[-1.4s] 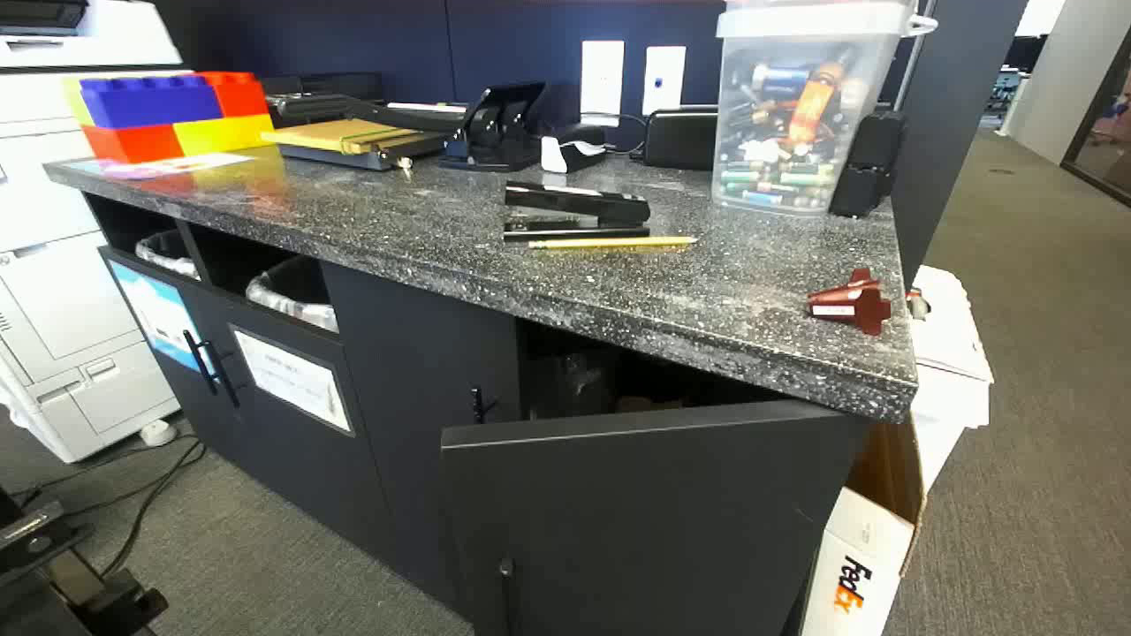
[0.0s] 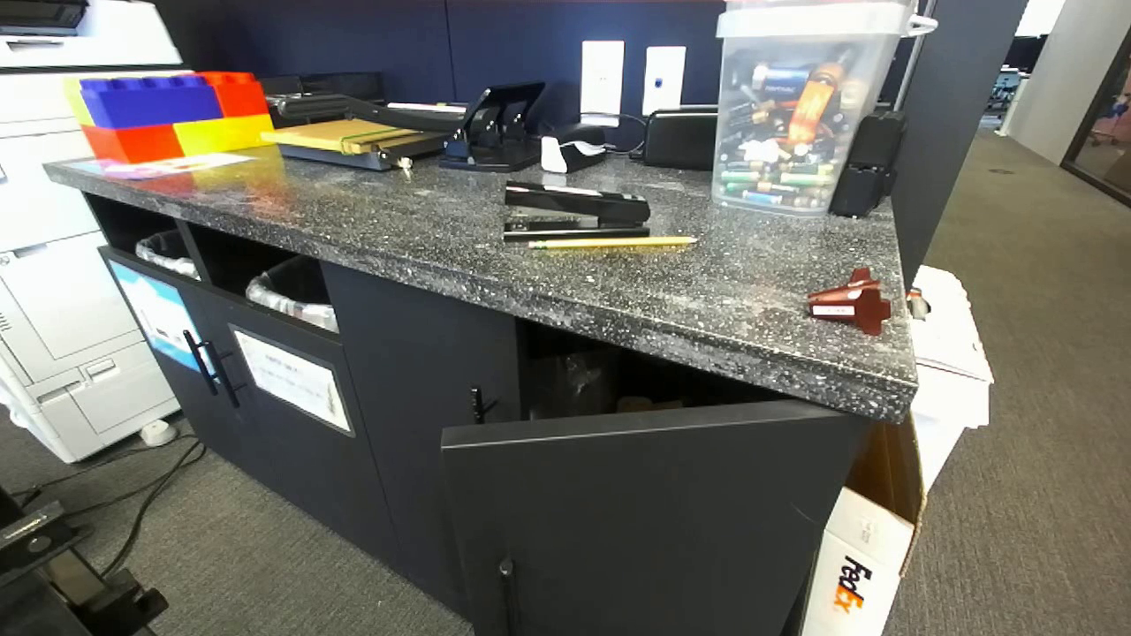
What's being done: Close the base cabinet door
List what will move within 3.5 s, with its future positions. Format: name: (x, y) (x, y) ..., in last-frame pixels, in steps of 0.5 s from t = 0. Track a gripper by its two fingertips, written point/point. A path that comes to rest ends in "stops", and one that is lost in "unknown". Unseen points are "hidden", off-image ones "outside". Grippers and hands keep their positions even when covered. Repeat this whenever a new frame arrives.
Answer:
black cabinet door: (643, 525) (643, 525) (643, 525) (643, 526) (643, 528) (651, 519) (661, 508) (668, 500)
black robot gripper: outside outside (355, 247)/(442, 269) (387, 341)/(485, 373) (423, 448)/(534, 493) (429, 447)/(536, 489) (430, 428)/(531, 467) (431, 413)/(527, 449)

